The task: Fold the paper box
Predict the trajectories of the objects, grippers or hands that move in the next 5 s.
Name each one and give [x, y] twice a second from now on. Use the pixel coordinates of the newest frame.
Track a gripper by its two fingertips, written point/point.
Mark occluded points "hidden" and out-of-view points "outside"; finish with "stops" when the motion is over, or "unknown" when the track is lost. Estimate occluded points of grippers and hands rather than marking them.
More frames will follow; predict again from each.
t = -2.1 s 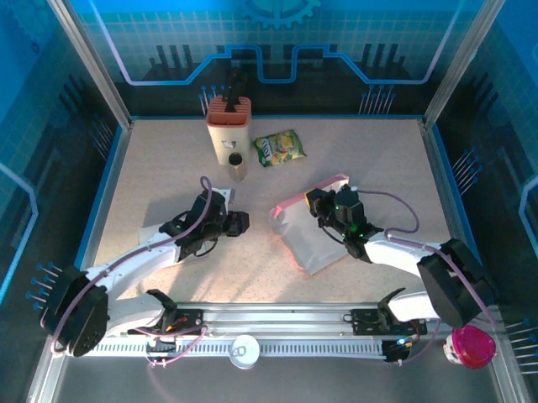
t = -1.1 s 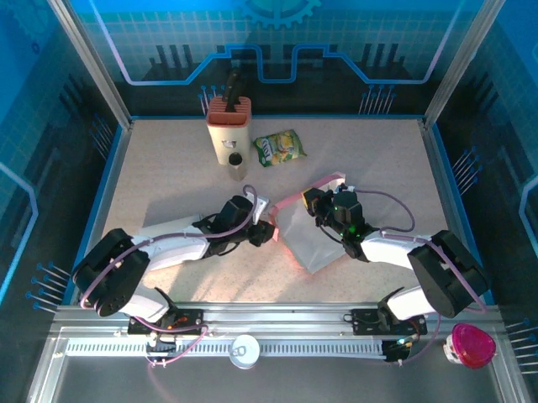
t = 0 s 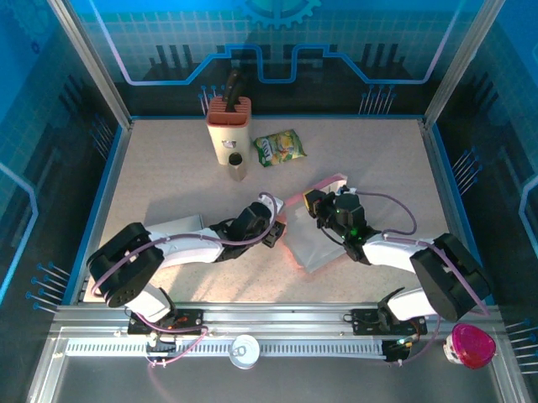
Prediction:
pink paper box: [318, 222] [317, 224] [316, 227] [317, 229] [316, 231] [316, 231] [309, 228] [290, 224] [279, 220] stops
robot's left gripper: [275, 220]/[281, 224] [276, 219]/[283, 223] [274, 218]/[279, 220] [276, 217]/[279, 218] [275, 214]/[276, 214] [277, 212]/[278, 212] [273, 208]/[274, 208] [247, 206]/[248, 206] [249, 195]/[249, 195] [254, 197]/[255, 197] [254, 197]/[255, 198]
robot's right gripper: [305, 194]/[305, 194] [307, 196]/[307, 196] [305, 198]/[305, 198] [306, 198]/[306, 198] [305, 199]/[305, 199] [307, 199]/[307, 199] [317, 188]/[320, 204] [349, 184]/[352, 188] [328, 184]/[330, 185] [322, 185]/[324, 184] [314, 192]/[316, 190]

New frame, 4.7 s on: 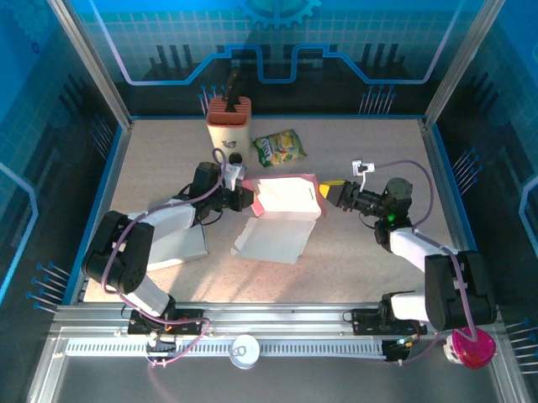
pink paper box: [280, 217] [279, 219] [279, 221] [280, 221] [285, 218] [290, 215] [297, 213] [301, 215] [300, 218] stops
robot's left gripper: [255, 196]/[255, 196] [254, 197]/[255, 198] [254, 198]/[254, 198] [254, 198]/[254, 198] [254, 199]/[255, 199] [257, 200]/[258, 200] [264, 197]/[264, 197] [268, 201]/[268, 201] [269, 207]/[270, 207] stops
robot's right gripper: [320, 187]/[322, 186] [313, 192]/[316, 189] [308, 196]/[314, 192] [308, 200]/[314, 195] [311, 194]/[316, 191] [316, 190]/[321, 188] [328, 182]/[328, 182] [334, 188]/[334, 188] [335, 199]/[335, 199] stops

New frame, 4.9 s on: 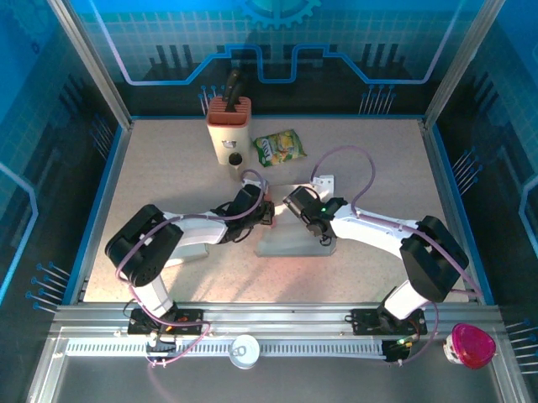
pink paper box: [298, 221] [297, 220] [296, 219] [296, 222] [298, 224] [307, 217] [319, 211] [324, 211] [322, 213] [319, 213] [316, 213]
robot's left gripper: [269, 207]/[271, 207] [268, 207]/[268, 207] [264, 207]/[264, 207] [261, 208]/[268, 207] [258, 207]/[278, 205] [247, 201]/[265, 198] [237, 229]/[252, 227] [264, 249]/[277, 249] [280, 244]/[292, 243] [283, 239]/[295, 239] [284, 238]/[295, 238]
robot's right gripper: [333, 202]/[333, 202] [332, 203]/[332, 203] [329, 201]/[329, 201] [330, 202]/[330, 202] [333, 207]/[333, 207] [340, 212]/[340, 212] [352, 221]/[352, 221] [346, 243]/[346, 243] [336, 245]/[337, 246] [333, 245]/[336, 254] [331, 249]/[331, 249]

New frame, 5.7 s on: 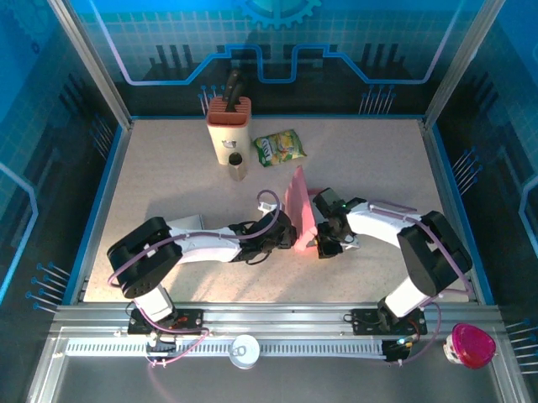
pink paper box: [313, 213] [311, 213] [309, 212] [309, 212] [314, 220] [327, 234] [332, 239] [329, 238] [327, 236] [319, 232] [307, 226]
robot's left gripper: [280, 233]/[292, 233] [276, 232]/[287, 232] [276, 229]/[288, 229] [276, 228]/[288, 229] [263, 220]/[280, 220] [247, 230]/[263, 232] [261, 233]/[279, 239] [278, 230]/[295, 239] [290, 224]/[291, 225] [266, 202]/[266, 203] [259, 199]/[259, 199]
robot's right gripper: [318, 248]/[320, 255] [332, 215]/[341, 235] [298, 190]/[317, 194] [287, 197]/[297, 198] [300, 193]/[300, 193] [330, 197]/[330, 197] [331, 198]/[334, 204] [339, 182]/[347, 194] [351, 178]/[361, 187] [337, 191]/[350, 193] [328, 198]/[339, 197]

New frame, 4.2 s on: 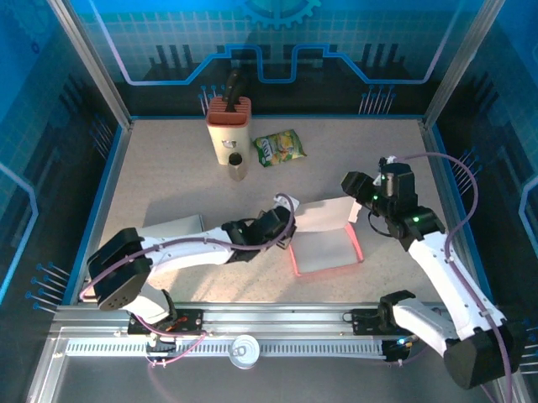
pink paper box: [326, 236] [314, 229] [302, 223] [294, 218] [290, 216] [292, 210] [293, 209] [293, 218] [302, 224] [307, 232] [308, 233]
robot's left gripper: [285, 220]/[286, 220] [260, 198]/[260, 198] [259, 199]/[259, 199] [259, 198]/[259, 198] [257, 196]/[257, 196] [259, 191]/[259, 191] [263, 189]/[263, 189] [263, 200]/[263, 200] [269, 212]/[269, 212] [274, 216]/[274, 216] [273, 217]/[274, 217]
robot's right gripper: [347, 179]/[360, 187] [334, 195]/[346, 194] [328, 201]/[337, 199] [329, 195]/[334, 194] [327, 195]/[327, 195] [325, 187]/[325, 187] [325, 188]/[325, 188] [325, 200]/[325, 200] [322, 210]/[334, 210] [327, 223]/[345, 230] [323, 219]/[332, 232]

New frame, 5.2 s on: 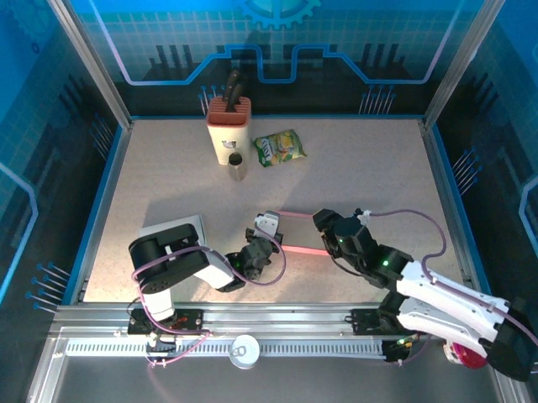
pink paper box: [308, 233] [308, 232] [306, 226] stops
robot's left gripper: [273, 217]/[273, 217] [274, 217]/[275, 217] [269, 216]/[280, 220] [266, 221]/[283, 228] [249, 217]/[267, 217] [266, 227]/[280, 227] [276, 226]/[284, 226] stops
robot's right gripper: [317, 215]/[323, 228] [313, 210]/[313, 216] [311, 217]/[311, 217] [312, 221]/[312, 221] [313, 226]/[313, 226] [314, 228]/[314, 229] [315, 233]/[315, 233] [317, 229]/[322, 245] [338, 233]/[354, 244] [337, 217]/[351, 222] [335, 218]/[344, 220]

